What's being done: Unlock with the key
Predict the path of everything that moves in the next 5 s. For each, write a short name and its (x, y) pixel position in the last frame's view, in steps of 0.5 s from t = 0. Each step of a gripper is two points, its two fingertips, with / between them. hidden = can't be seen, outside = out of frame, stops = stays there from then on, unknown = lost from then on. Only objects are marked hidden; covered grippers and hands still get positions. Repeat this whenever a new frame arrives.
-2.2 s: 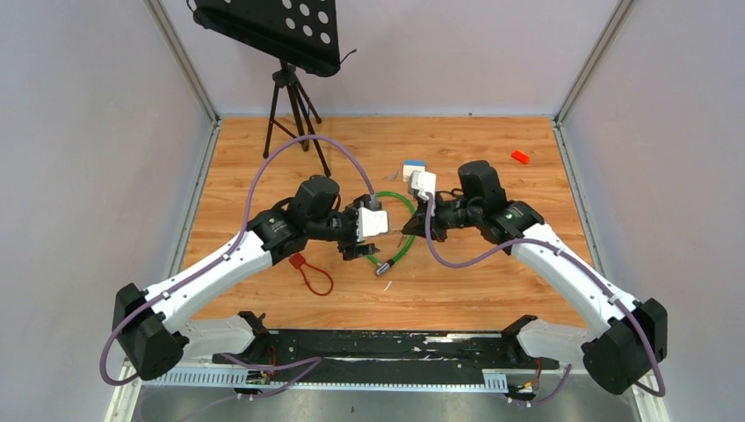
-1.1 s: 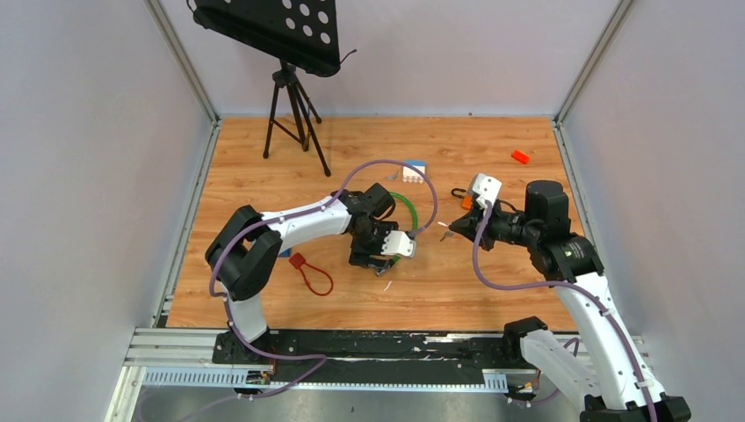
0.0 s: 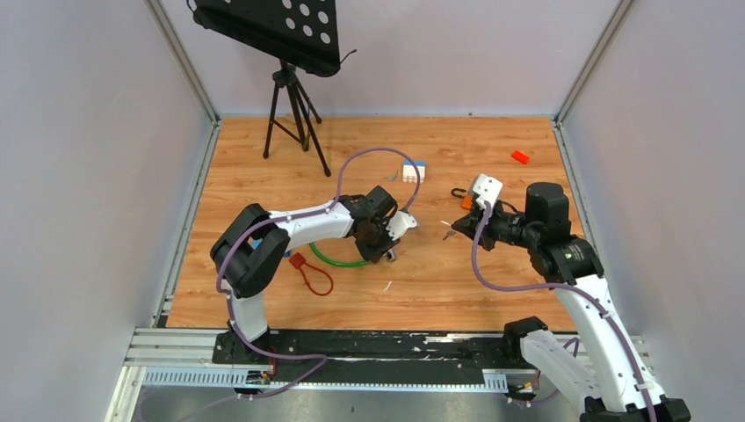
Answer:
green cable lock: (352, 237) (352, 237) (352, 237) (352, 237) (352, 237) (349, 274) (354, 269) (361, 268) (366, 274) stops
small keys on a ring: (449, 230) (451, 229) (452, 228) (452, 228) (453, 228) (452, 228) (442, 234) (433, 242) (427, 247) (438, 246) (449, 247)
red cable padlock: (311, 274) (311, 274) (311, 274) (311, 274) (311, 274) (294, 289) stops
robot's left gripper: (375, 259)/(378, 263) (378, 238)/(389, 258) (396, 219)/(390, 243) (392, 232)/(379, 251) (390, 243)/(382, 253) (382, 249)/(380, 252) (387, 231)/(386, 234) (383, 229)/(383, 231) (383, 234)/(383, 234) (403, 218)/(394, 242) (407, 240)/(395, 258)
robot's right gripper: (453, 225)/(453, 224) (456, 222)/(456, 222) (456, 222)/(456, 222) (456, 222)/(456, 222) (457, 222)/(457, 221) (457, 222)/(457, 222) (447, 228)/(448, 228) (432, 231)/(432, 231) (426, 244)/(427, 243) (444, 239)/(444, 238) (454, 242)/(455, 241)

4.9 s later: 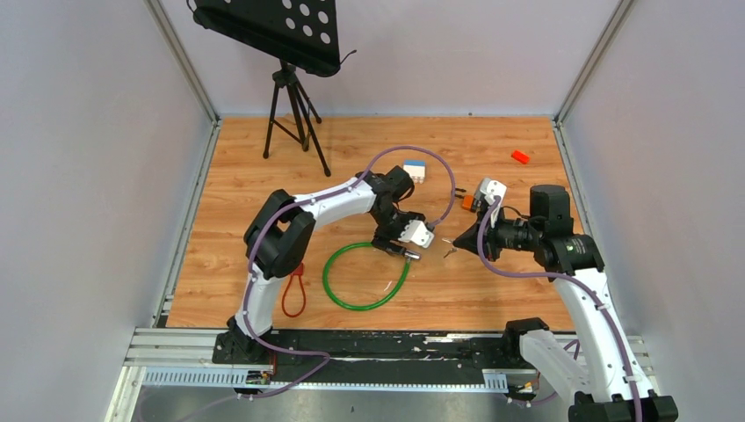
green cable lock: (368, 276) (368, 276) (363, 273) (360, 265) (363, 261) stops
small keys on a ring: (449, 247) (450, 247) (452, 246) (444, 244) (428, 240) (417, 238) stops
robot's left gripper: (406, 237)/(394, 256) (408, 246)/(401, 258) (400, 253)/(400, 253) (390, 236)/(390, 236) (387, 229)/(387, 229) stops
robot's right gripper: (454, 242)/(454, 241) (455, 242)/(455, 241) (456, 241)/(456, 240) (450, 236)/(450, 236) (427, 232)/(427, 231) (421, 231)/(421, 230) stops

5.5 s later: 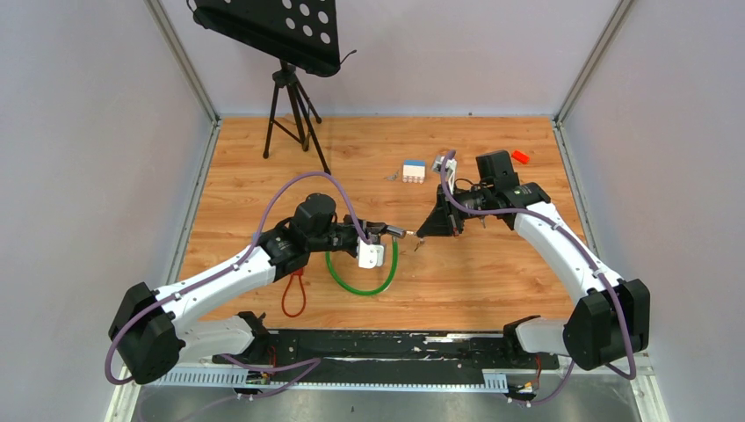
green cable lock: (363, 259) (363, 259) (364, 260) (370, 264) (380, 267) (380, 265) (380, 265) (377, 262) (372, 256) stops
small keys on a ring: (417, 240) (418, 240) (419, 241) (423, 240) (436, 230) (468, 222) (475, 227) (473, 228) (468, 228) (442, 234) (423, 237)
robot's left gripper: (384, 230)/(384, 230) (384, 231)/(384, 231) (384, 231)/(384, 231) (385, 229)/(385, 229) (390, 226)/(387, 239) (419, 224)/(403, 244) (422, 248)/(408, 262) (418, 256)/(418, 257) (407, 241)/(407, 241) (395, 225)/(395, 225) (392, 221)/(392, 221)
robot's right gripper: (417, 233)/(418, 233) (420, 232)/(420, 232) (419, 234)/(419, 233) (417, 235)/(418, 235) (437, 223)/(437, 223) (473, 218)/(473, 218) (478, 223)/(478, 223) (478, 223)/(478, 223) (473, 224)/(474, 224) (433, 229)/(433, 229) (423, 230)/(423, 230)

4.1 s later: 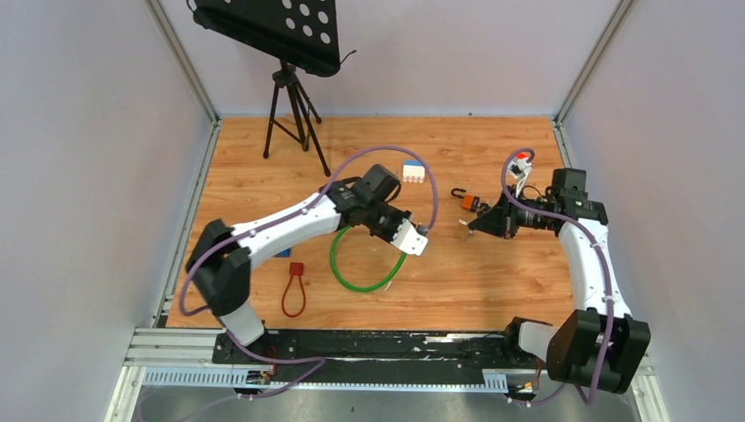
small keys on a ring: (468, 228) (439, 234) (423, 236) (438, 227) (466, 218) (471, 221) (476, 225) (468, 229) (442, 233) (427, 233) (420, 234)
robot's left gripper: (406, 234)/(406, 234) (393, 225)/(393, 225) (392, 220)/(392, 220) (396, 218)/(393, 231) (416, 229)/(413, 255) (425, 231)/(417, 251) (418, 247)/(418, 247) (402, 234)/(402, 234) (397, 226)/(397, 226) (390, 225)/(390, 225) (390, 224)/(390, 224)
robot's right gripper: (469, 224)/(469, 224) (429, 230)/(429, 229) (423, 230)/(423, 230) (442, 216)/(442, 216) (473, 214)/(473, 214) (479, 220)/(480, 220) (482, 222)/(482, 222) (472, 225)/(472, 224) (439, 234)/(439, 234) (428, 229)/(428, 229) (422, 228)/(422, 227)

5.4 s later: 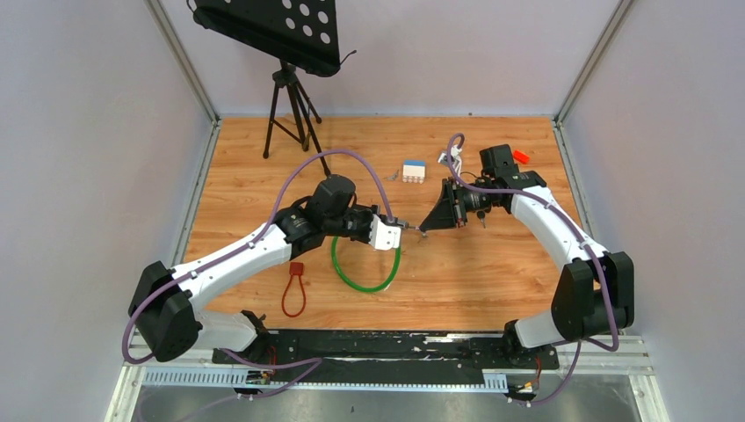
small keys on a ring: (418, 233) (418, 233) (416, 232) (416, 229) (415, 224) (413, 222) (413, 222) (413, 222) (412, 221) (411, 219) (407, 228)
robot's right gripper: (420, 227)/(420, 227) (420, 226)/(420, 225) (417, 227)/(417, 227) (415, 222)/(415, 222) (412, 218)/(412, 217) (409, 215)/(409, 215) (409, 215)/(409, 215) (408, 216)/(409, 216) (409, 216)/(409, 215) (403, 214)/(403, 214) (408, 213)/(413, 209)

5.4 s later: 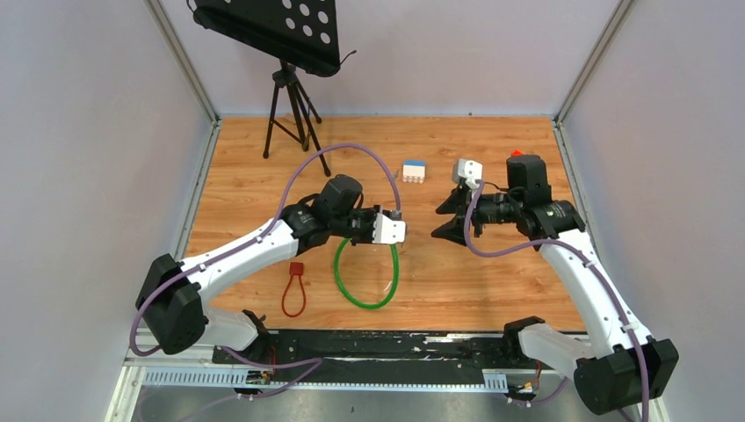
green cable lock: (368, 266) (368, 272) (368, 276) (369, 277) (370, 277) (372, 272) (374, 266) (374, 265) (378, 257) (383, 237) (384, 225)
robot's left gripper: (388, 228)/(388, 235) (394, 240)/(392, 247) (393, 243)/(391, 250) (393, 243)/(391, 250) (392, 242)/(390, 249) (390, 232)/(389, 240) (389, 225)/(389, 232) (389, 225)/(389, 232) (386, 216)/(387, 223) (377, 204)/(380, 211) (346, 176)/(351, 180)
robot's right gripper: (431, 233)/(434, 213) (422, 248)/(422, 224) (408, 249)/(407, 229) (405, 248)/(404, 237) (402, 244)/(402, 241) (402, 239)/(402, 236) (402, 237)/(403, 227) (403, 241)/(405, 226) (400, 239)/(408, 214) (396, 239)/(397, 236) (423, 212)/(425, 211)

